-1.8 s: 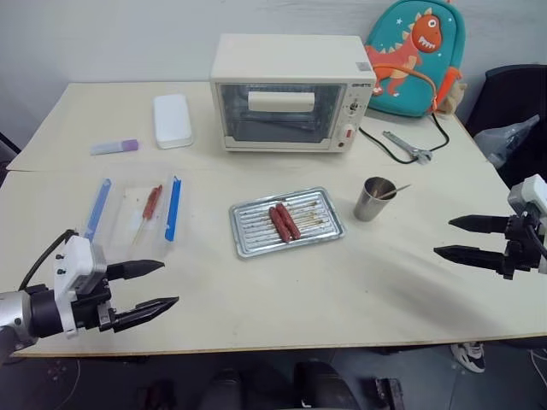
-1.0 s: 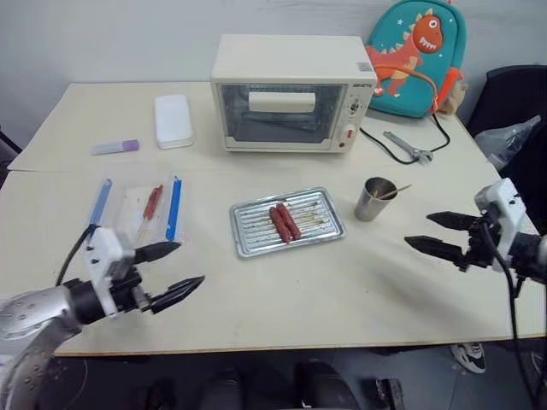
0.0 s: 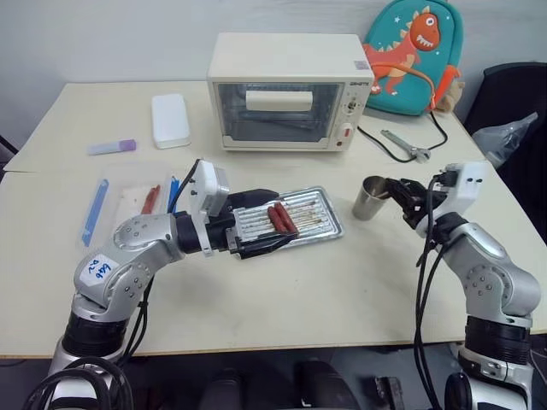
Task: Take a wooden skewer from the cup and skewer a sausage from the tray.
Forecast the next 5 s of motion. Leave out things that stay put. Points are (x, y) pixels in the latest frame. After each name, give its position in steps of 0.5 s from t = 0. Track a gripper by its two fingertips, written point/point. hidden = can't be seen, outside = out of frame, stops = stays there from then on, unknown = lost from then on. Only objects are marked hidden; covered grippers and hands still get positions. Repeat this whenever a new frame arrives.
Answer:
wooden skewer: (385, 196) (385, 196) (380, 162) (375, 128) (326, 152) (304, 157) (300, 154) (299, 156) (301, 157) (305, 155) (309, 153)
left gripper: (279, 194)/(298, 234) (283, 197)/(301, 237) (279, 194)/(296, 236) (275, 190)/(291, 235) (292, 164)/(307, 194) (303, 153)/(316, 170) (303, 150)/(317, 165) (304, 152)/(314, 161) (304, 150)/(311, 159) (302, 142)/(314, 155) (304, 140)/(314, 151)
right gripper: (401, 179)/(385, 179) (392, 181)/(385, 183) (397, 137)/(392, 140) (402, 92)/(399, 97) (355, 116)/(352, 121) (333, 120)/(330, 126) (329, 119)/(326, 123) (328, 118)/(324, 122) (329, 118)/(326, 122) (336, 119)/(332, 124) (341, 117)/(338, 121)

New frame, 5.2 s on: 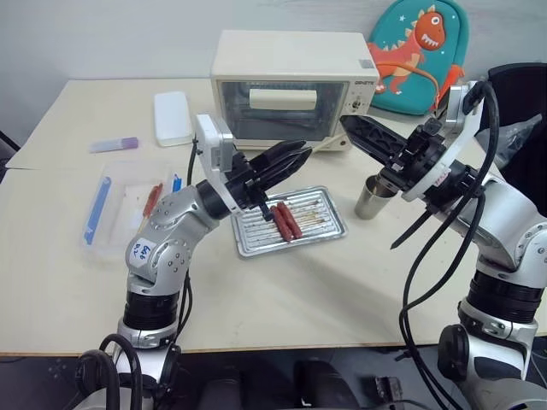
wooden skewer: (310, 151) (310, 149) (291, 157) (267, 166) (244, 175) (210, 197) (212, 196) (218, 186) (220, 188) (211, 196) (223, 216)
red sausage: (288, 220) (288, 220) (288, 220) (288, 220) (288, 220) (288, 220) (288, 220) (285, 220) (283, 217) (295, 214) (313, 217)
left gripper: (306, 142)/(313, 149) (305, 140)/(324, 162) (282, 152)/(297, 170) (254, 167)/(263, 179) (226, 182)/(230, 188) (199, 200)/(203, 206) (203, 197)/(208, 202) (206, 190)/(210, 196) (208, 192)/(212, 198) (202, 197)/(205, 203) (213, 215)/(216, 222)
right gripper: (343, 115)/(339, 120) (342, 114)/(338, 119) (340, 135)/(334, 141) (338, 160)/(328, 169) (336, 185)/(322, 197) (301, 212)/(289, 224) (291, 208)/(284, 221) (287, 208)/(280, 221) (286, 210)/(279, 218) (297, 208)/(292, 218) (314, 210)/(311, 222)

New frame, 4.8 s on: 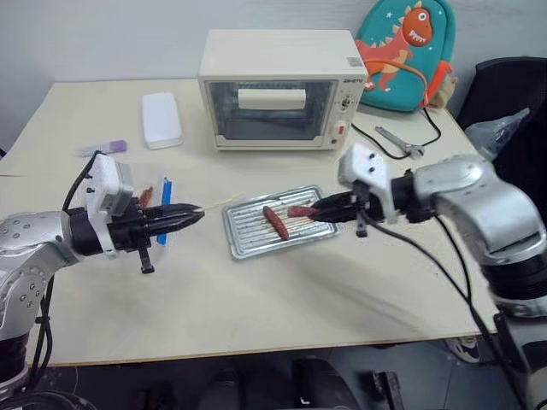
wooden skewer: (208, 208) (247, 230) (254, 229) (258, 222) (254, 222) (251, 221) (262, 220) (273, 218) (279, 217) (250, 226) (185, 215)
red sausage: (310, 213) (318, 225) (314, 223) (310, 225) (311, 219) (312, 216) (309, 219) (309, 219) (309, 218) (283, 222) (208, 205)
left gripper: (201, 207)/(205, 214) (231, 227)/(232, 235) (239, 226)/(240, 234) (244, 220)/(244, 227) (240, 219)/(241, 227) (237, 219)/(238, 226) (247, 217)/(249, 225) (259, 214)/(260, 221) (264, 213)/(266, 220) (235, 225)/(237, 232) (174, 219)/(178, 223)
right gripper: (312, 205)/(308, 217) (318, 217)/(316, 229) (315, 215)/(313, 229) (312, 217)/(310, 231) (312, 212)/(311, 225) (313, 209)/(311, 223) (310, 211)/(307, 225) (309, 211)/(307, 225) (310, 210)/(308, 224) (303, 199)/(304, 224) (296, 183)/(296, 216)

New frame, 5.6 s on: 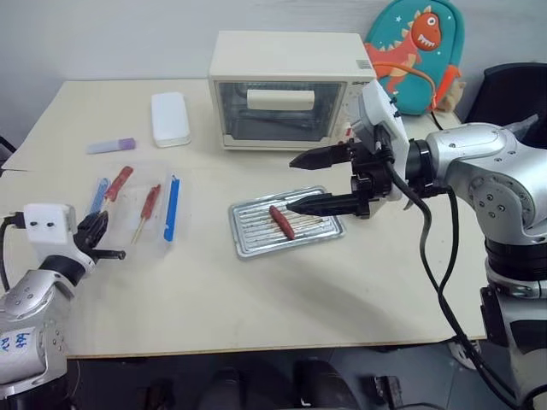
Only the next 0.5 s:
wooden skewer: (106, 201) (121, 220)
red sausage: (119, 184) (131, 203)
left gripper: (100, 212)/(107, 212) (22, 224)/(40, 227)
right gripper: (289, 165)/(285, 207) (290, 176)/(289, 219)

